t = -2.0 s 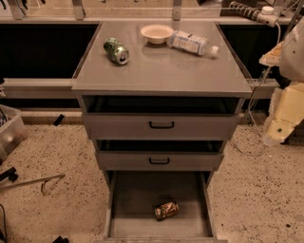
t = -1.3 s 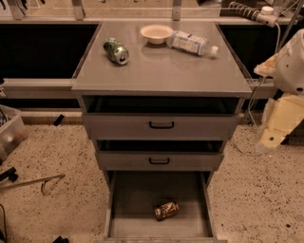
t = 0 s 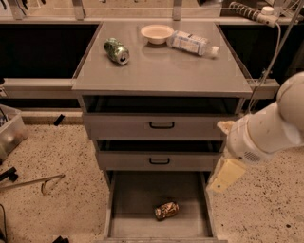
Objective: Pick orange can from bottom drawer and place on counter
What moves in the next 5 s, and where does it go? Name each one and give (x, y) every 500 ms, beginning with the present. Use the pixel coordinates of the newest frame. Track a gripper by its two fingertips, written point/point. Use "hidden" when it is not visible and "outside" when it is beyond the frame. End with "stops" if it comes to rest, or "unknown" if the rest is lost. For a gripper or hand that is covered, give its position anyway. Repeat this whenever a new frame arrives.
robot gripper: (211, 190)/(218, 124) (191, 210)/(201, 150) (177, 217)/(190, 164) (176, 211)/(190, 159) (174, 213)/(188, 161) (168, 214)/(182, 167) (165, 220)/(179, 179) (166, 222)/(179, 181) (166, 223)/(179, 184) (166, 224)/(179, 187) (166, 223)/(180, 189)

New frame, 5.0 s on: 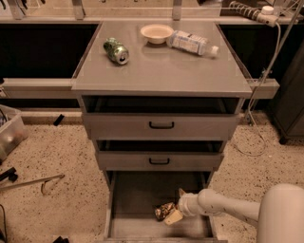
orange can: (166, 210) (166, 210) (166, 210) (166, 210) (165, 209) (162, 208) (158, 211) (158, 210) (158, 210) (167, 204) (176, 197)
robot gripper: (166, 223)/(180, 189) (165, 223)/(178, 189) (161, 224)/(175, 191) (158, 227)/(172, 194) (156, 228)/(169, 197) (155, 228)/(167, 199) (155, 224)/(162, 205) (156, 222)/(162, 206) (157, 221)/(163, 206) (166, 215)/(173, 200) (175, 209)/(182, 195)

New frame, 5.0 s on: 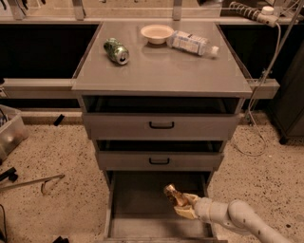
orange can: (176, 197) (175, 188) (174, 171) (174, 150) (174, 142) (181, 118) (185, 84) (171, 53) (157, 22) (160, 26) (169, 38)
robot gripper: (175, 209)/(182, 195) (175, 201)/(182, 185) (175, 186)/(182, 168) (176, 166)/(183, 145) (176, 160)/(184, 138) (184, 136)/(191, 112) (189, 103)/(198, 77) (175, 73)/(185, 47) (161, 43)/(171, 18) (164, 46)/(174, 21) (171, 54)/(181, 33)

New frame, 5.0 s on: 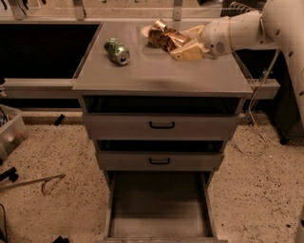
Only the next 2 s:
orange can: (169, 38) (172, 48) (176, 58) (175, 62) (175, 62)
robot gripper: (171, 54)/(181, 33) (175, 62)/(183, 44) (178, 71)/(186, 55) (178, 74)/(186, 58) (178, 74)/(186, 58)

